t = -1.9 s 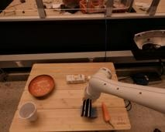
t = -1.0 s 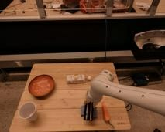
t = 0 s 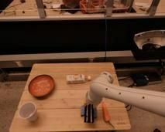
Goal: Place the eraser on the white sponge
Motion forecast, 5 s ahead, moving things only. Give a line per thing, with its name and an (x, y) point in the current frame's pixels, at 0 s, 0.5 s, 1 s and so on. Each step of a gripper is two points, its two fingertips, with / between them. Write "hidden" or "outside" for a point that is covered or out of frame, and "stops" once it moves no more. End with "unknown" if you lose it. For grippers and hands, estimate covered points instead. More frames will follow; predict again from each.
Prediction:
robot's right gripper: (87, 106)/(86, 106) (88, 107)/(86, 106) (88, 107)/(87, 107) (88, 107)/(87, 107) (89, 108)/(87, 107) (89, 108)/(88, 108) (89, 108)/(88, 108) (90, 108)/(89, 108) (90, 108)/(89, 108) (91, 108)/(90, 108) (92, 109)/(91, 109)

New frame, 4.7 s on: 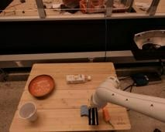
robot's right gripper: (91, 108)/(90, 108) (92, 109)/(91, 109) (93, 109)/(91, 109) (94, 109)/(92, 109) (94, 109)/(92, 109) stops

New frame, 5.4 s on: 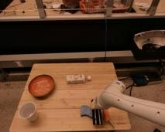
robot's right gripper: (95, 108)/(93, 108) (95, 108)/(93, 108) (95, 108)/(93, 108) (95, 108)/(93, 108) (95, 107)/(93, 108) (94, 107)/(92, 107) (94, 107)/(92, 107) (94, 107)/(92, 107) (94, 106)/(91, 107) stops

